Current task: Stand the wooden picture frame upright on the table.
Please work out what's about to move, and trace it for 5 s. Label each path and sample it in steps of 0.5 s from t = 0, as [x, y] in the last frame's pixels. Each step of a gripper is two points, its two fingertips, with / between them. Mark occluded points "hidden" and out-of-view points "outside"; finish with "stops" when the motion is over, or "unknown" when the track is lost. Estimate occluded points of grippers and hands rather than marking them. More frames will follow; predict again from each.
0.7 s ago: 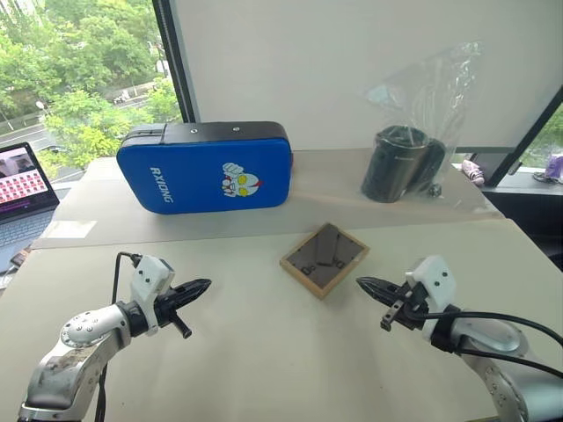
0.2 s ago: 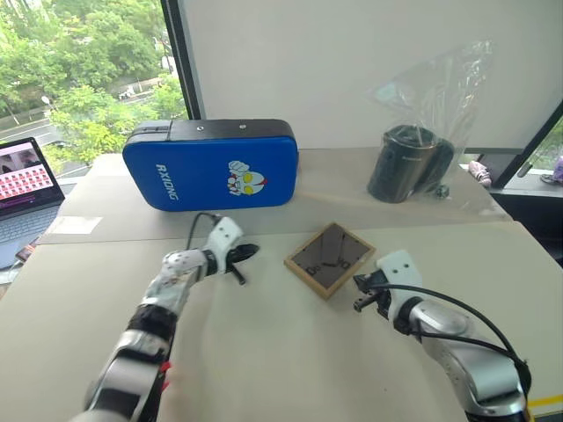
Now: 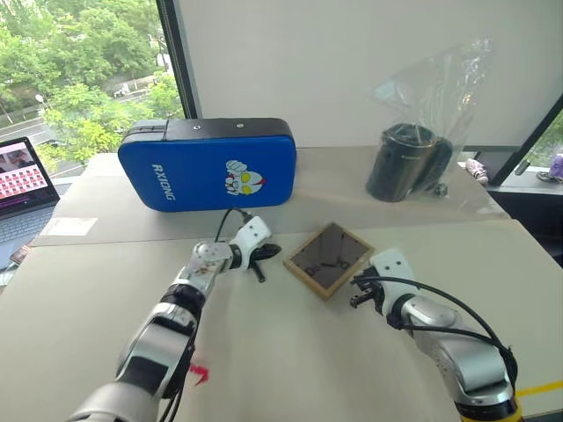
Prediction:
wooden picture frame: [327, 260] [302, 281] [276, 302] [274, 302] [270, 303] [274, 301] [271, 301] [271, 301] [274, 300] [279, 302] [283, 306]
left gripper: [281, 248]/[281, 251] [263, 284]/[262, 287] [244, 321]/[244, 324] [237, 327]/[237, 329] [230, 315]/[229, 327] [229, 285]/[225, 320] [248, 295]/[243, 324] [251, 307]/[247, 325] [254, 309]/[250, 323] [258, 309]/[254, 323] [261, 313]/[257, 327]
right gripper: [354, 276]/[355, 280] [331, 287]/[332, 291] [309, 299]/[310, 302] [307, 306]/[308, 309] [304, 311]/[305, 313] [307, 311]/[308, 314] [304, 311]/[305, 313] [311, 290]/[312, 293] [306, 264]/[303, 274] [273, 276]/[263, 301] [280, 287]/[269, 319]

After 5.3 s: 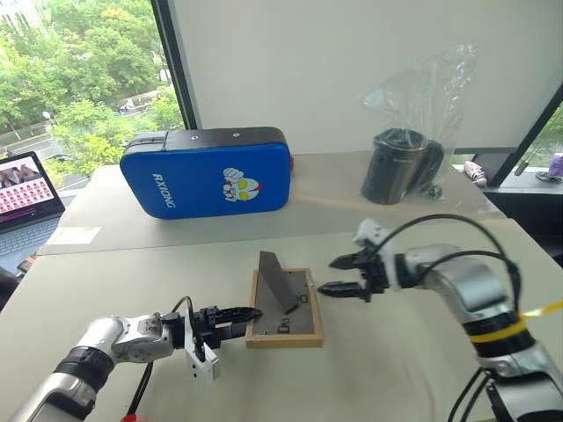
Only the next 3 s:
wooden picture frame: [283, 306] [282, 305] [281, 293] [282, 268] [295, 227] [290, 277] [290, 277]
left gripper: [262, 313]/[257, 327] [259, 311]/[255, 326] [249, 298]/[250, 316] [226, 275]/[239, 301] [210, 289]/[228, 314] [214, 286]/[232, 309] [210, 283]/[230, 306]
right gripper: [328, 266]/[317, 289] [332, 301]/[324, 311] [306, 305]/[295, 281] [305, 281]/[294, 264] [320, 227]/[309, 240] [317, 267]/[308, 283] [351, 272]/[340, 294]

